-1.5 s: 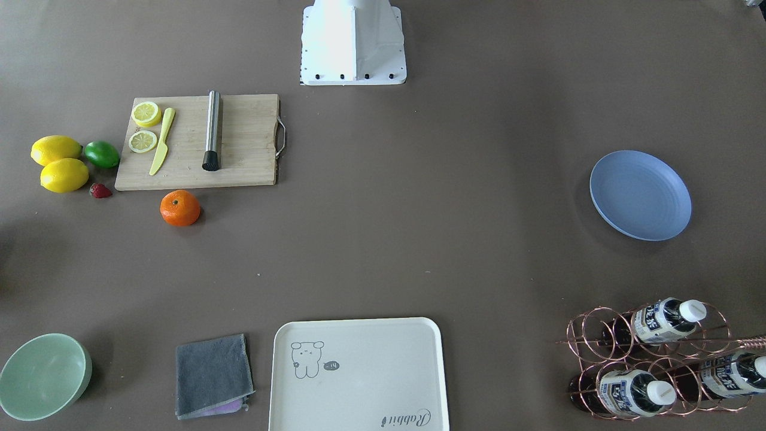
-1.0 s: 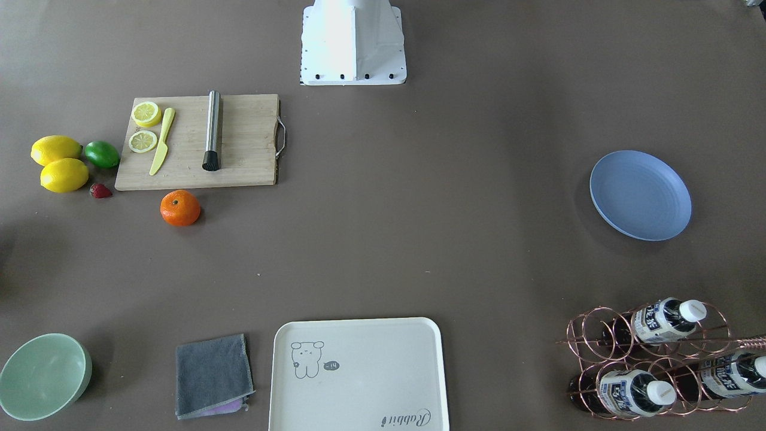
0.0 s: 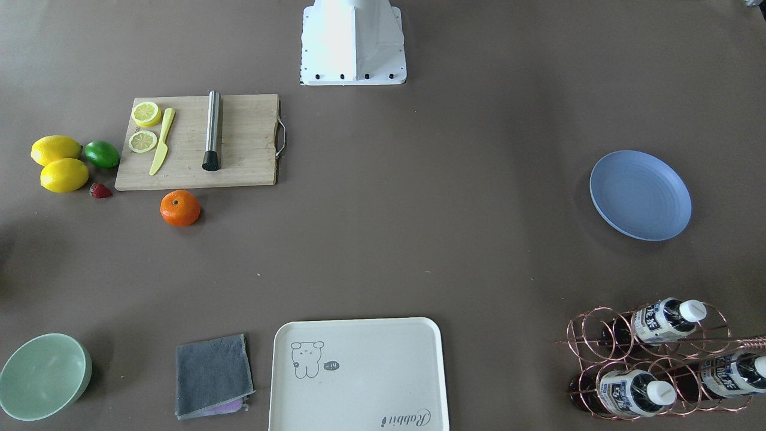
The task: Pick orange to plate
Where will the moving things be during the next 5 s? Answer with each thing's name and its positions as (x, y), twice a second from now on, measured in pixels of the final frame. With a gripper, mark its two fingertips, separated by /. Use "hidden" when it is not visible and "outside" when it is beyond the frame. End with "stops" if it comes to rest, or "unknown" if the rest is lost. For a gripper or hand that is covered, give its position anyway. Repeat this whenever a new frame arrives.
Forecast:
blue plate: (640, 195) (640, 195) (640, 195) (640, 195) (640, 195) (640, 195) (640, 195) (638, 196) (637, 197) (629, 198) (582, 198)
robot's left gripper: outside outside outside outside (764, 174)/(726, 172) (730, 187)/(695, 185) (712, 198)/(678, 195) (700, 201)/(667, 198) (692, 203)/(666, 200) (674, 204)/(670, 204) (628, 192)/(626, 192)

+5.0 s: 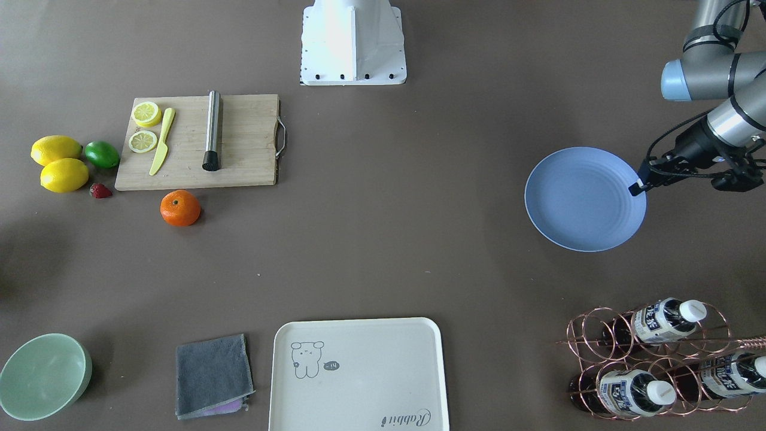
blue plate: (585, 199) (514, 191) (442, 184) (370, 176) stops
orange: (180, 208) (180, 208) (180, 208) (180, 208) (180, 208) (180, 209) (183, 210) (186, 211) (214, 194) (261, 183) (314, 176)
robot's left gripper: (633, 193)/(631, 193) (527, 182)/(525, 182) (435, 170)/(433, 170) (413, 163)/(411, 164) (412, 165)/(409, 165) (425, 164)/(403, 167) (431, 162)/(402, 167) (433, 163)/(404, 167) (434, 162)/(405, 167) (476, 157)/(447, 160) (511, 158)/(482, 162)
robot's right gripper: outside (68, 191)/(22, 199) (151, 199)/(107, 201) (167, 206)/(125, 203) (179, 202)/(137, 199) (188, 200)/(147, 198) (197, 200)/(156, 199) (206, 210)/(170, 209) (223, 199)/(189, 199) (315, 163)/(282, 162) (366, 168)/(335, 165)

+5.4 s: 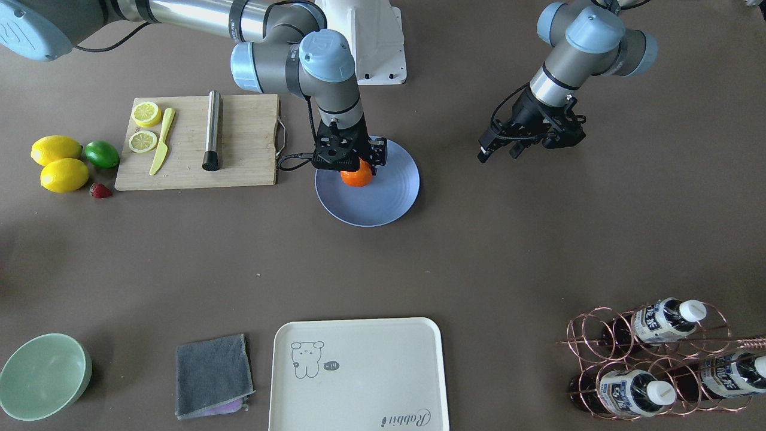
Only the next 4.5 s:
robot's left gripper: (511, 156)/(482, 160) (509, 156)/(480, 160) (521, 151)/(490, 151) (617, 146)/(584, 142) (708, 126)/(673, 118) (755, 116)/(721, 109) outside/(738, 110) outside/(765, 102) outside outside
robot's right gripper: (373, 174)/(343, 171) (375, 173)/(344, 171) (357, 172)/(317, 169) (232, 178)/(188, 181) (99, 176)/(50, 183) outside outside outside outside outside

